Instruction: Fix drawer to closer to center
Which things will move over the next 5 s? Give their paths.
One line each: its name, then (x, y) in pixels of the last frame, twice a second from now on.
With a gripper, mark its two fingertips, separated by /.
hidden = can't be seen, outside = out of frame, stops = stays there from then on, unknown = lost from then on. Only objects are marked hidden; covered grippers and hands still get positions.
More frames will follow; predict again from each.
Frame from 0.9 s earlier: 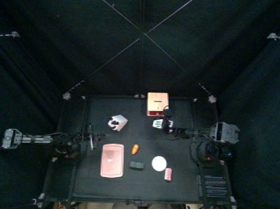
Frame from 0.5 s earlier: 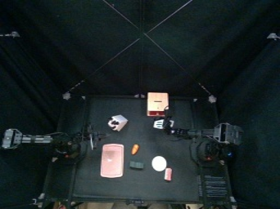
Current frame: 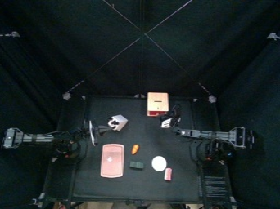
wooden box with red drawer: (157, 104) (157, 104) (157, 104) (157, 104) (157, 104) (157, 104) (156, 105) (158, 111) (158, 116) (157, 119) (157, 122)
left gripper: (113, 129)/(112, 127) (125, 117)/(124, 115) (137, 110)/(136, 108) (146, 104)/(146, 103) (148, 104)/(147, 103) (147, 106)/(147, 104) (146, 107)/(146, 105) (148, 112)/(148, 110) (148, 116)/(148, 114) (147, 119)/(147, 117) (147, 123)/(147, 120)
right gripper: (159, 118)/(160, 116) (172, 110)/(173, 108) (171, 110)/(172, 108) (170, 110)/(171, 108) (169, 110)/(170, 108) (167, 109)/(168, 107) (166, 110)/(167, 109) (169, 115)/(169, 113) (169, 119)/(169, 117) (169, 123)/(169, 121) (168, 125)/(169, 123)

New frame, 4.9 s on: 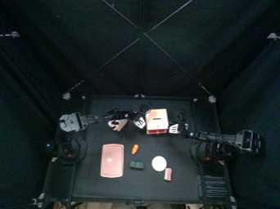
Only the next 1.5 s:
wooden box with red drawer: (157, 121) (156, 125) (158, 131) (160, 134)
left gripper: (147, 122)/(147, 120) (147, 127)/(147, 124) (147, 128)/(147, 126) (148, 130)/(148, 128)
right gripper: (168, 125)/(169, 123) (168, 127)/(168, 125) (170, 138)/(170, 136) (171, 140)/(171, 139)

